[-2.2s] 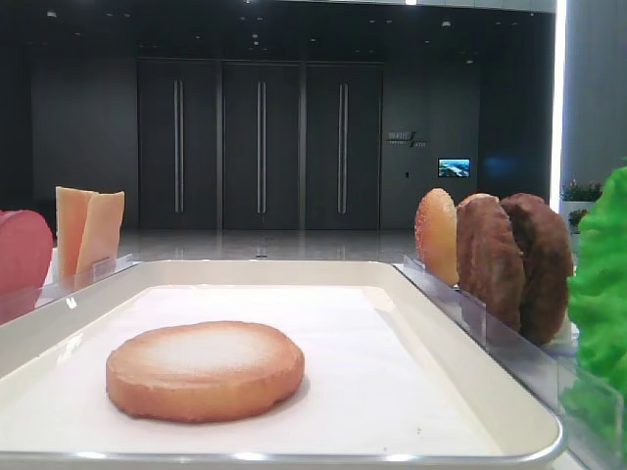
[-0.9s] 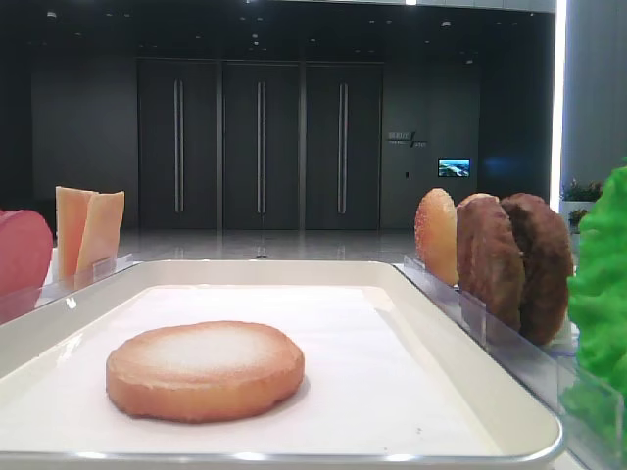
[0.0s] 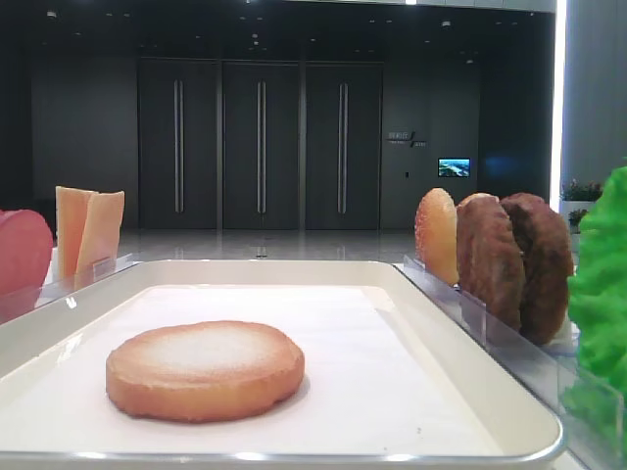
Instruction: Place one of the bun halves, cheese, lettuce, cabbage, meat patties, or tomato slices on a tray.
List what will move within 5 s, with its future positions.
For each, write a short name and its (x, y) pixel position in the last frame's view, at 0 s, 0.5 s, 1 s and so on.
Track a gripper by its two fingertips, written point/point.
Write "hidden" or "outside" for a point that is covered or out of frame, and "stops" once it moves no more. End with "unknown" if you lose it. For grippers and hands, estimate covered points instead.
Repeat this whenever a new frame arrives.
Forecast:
robot's right gripper: outside outside outside outside outside outside outside (625, 103)/outside outside outside outside

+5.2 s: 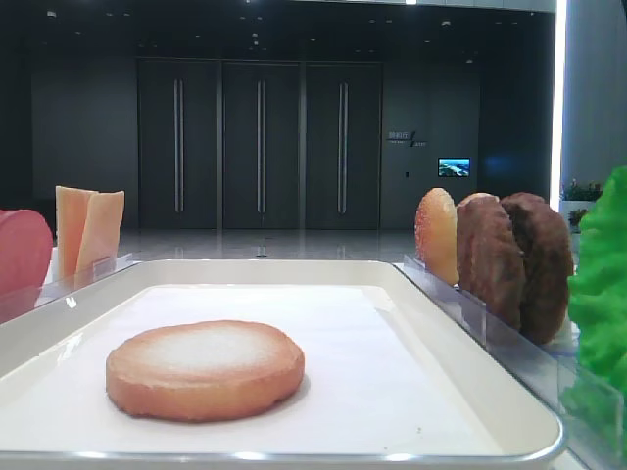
green lettuce leaf: (617, 294) (613, 282) (612, 211) (437, 170) (262, 129) (87, 88) (118, 187) (138, 231) (146, 240) (154, 248) (152, 256)
robot's right gripper: outside outside outside outside outside outside (146, 107)/(148, 109) (163, 151)/(165, 153) (175, 167)/(177, 168) (185, 179)/(187, 180) (191, 182)/(193, 183)

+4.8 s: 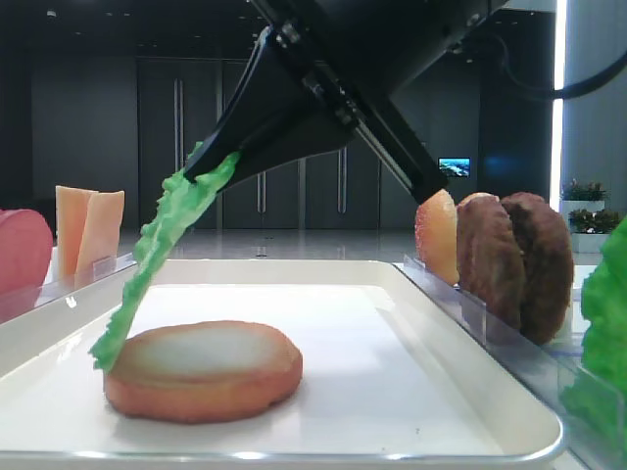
green lettuce leaf: (159, 253) (143, 262) (132, 270) (140, 280) (149, 303) (150, 361) stops
robot's right gripper: (188, 180)/(190, 182) (194, 183)/(196, 185) (152, 190)/(154, 192) (163, 200)/(165, 201) (177, 212)/(182, 215) (175, 207)/(245, 235) (194, 193)/(259, 210) (455, 105)/(494, 119) outside outside outside

